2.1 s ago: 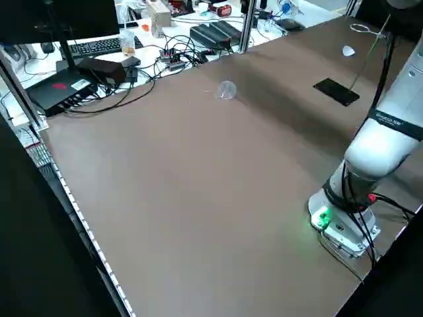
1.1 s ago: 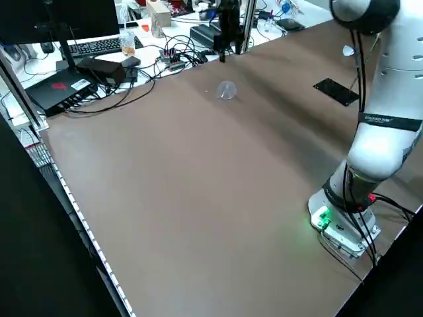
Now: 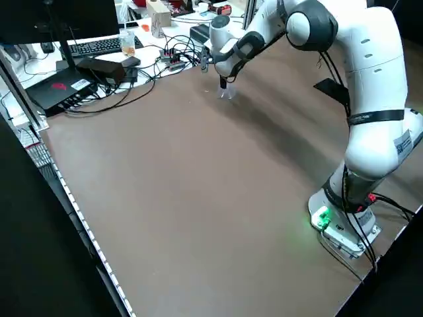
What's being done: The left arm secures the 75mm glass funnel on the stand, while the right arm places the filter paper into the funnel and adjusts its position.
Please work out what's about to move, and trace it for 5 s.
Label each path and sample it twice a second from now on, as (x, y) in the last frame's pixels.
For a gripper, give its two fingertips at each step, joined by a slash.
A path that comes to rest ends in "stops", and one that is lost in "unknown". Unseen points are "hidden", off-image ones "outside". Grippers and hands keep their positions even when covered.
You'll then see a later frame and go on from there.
clear glass funnel: (226, 90) (226, 90) (226, 90) (225, 89) (224, 87) (227, 79) (231, 68) (236, 57) (249, 52) (263, 49) (270, 46)
left gripper: (223, 89)/(227, 83) (224, 87)/(226, 82) (224, 85)/(226, 81) (224, 83)/(226, 80) (224, 81)/(226, 78) (227, 71)/(230, 69) (231, 60)/(234, 58) (236, 48)/(239, 47) (250, 43)/(253, 42) (267, 40)/(270, 39) (274, 38)/(277, 37)

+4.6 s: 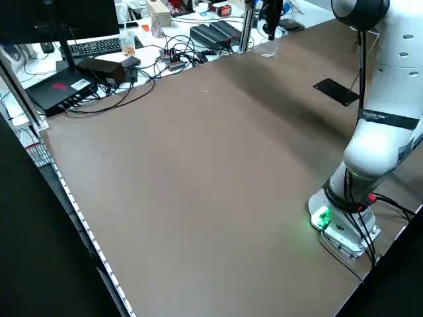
clear glass funnel: (266, 48) (271, 45) (275, 43) (293, 33) (312, 22) (332, 11) (351, 4) (354, 6) (358, 8) (360, 10) (361, 16)
left gripper: (270, 40)/(273, 38) (275, 37)/(278, 36) (280, 35)/(283, 34) (298, 25)/(300, 24) (317, 14)/(320, 13) (335, 3)/(338, 2) outside outside outside (364, 3)/(366, 3) (364, 8)/(366, 8)

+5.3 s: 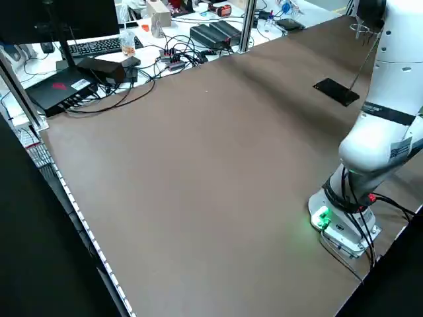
clear glass funnel: (361, 20) (360, 25) (359, 28) (359, 31) stops
left gripper: (364, 12)/(366, 12) (363, 17)/(365, 17) (362, 20)/(365, 20) (361, 22)/(366, 22) (360, 24)/(367, 24) (332, 26)/(345, 27) (305, 28)/(323, 29) (278, 29)/(302, 31) (266, 32)/(288, 32) (252, 32)/(273, 30) (238, 31)/(257, 28)

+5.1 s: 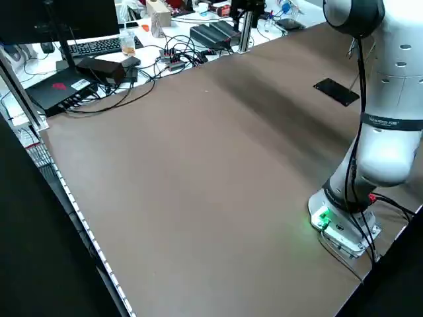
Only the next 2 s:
white filter paper: hidden (363, 18) (362, 22) (361, 27) (361, 27)
left gripper: (236, 31)/(255, 28) (232, 13)/(252, 9) (232, 9)/(252, 5) (234, 13)/(253, 8) (230, 14)/(249, 8)

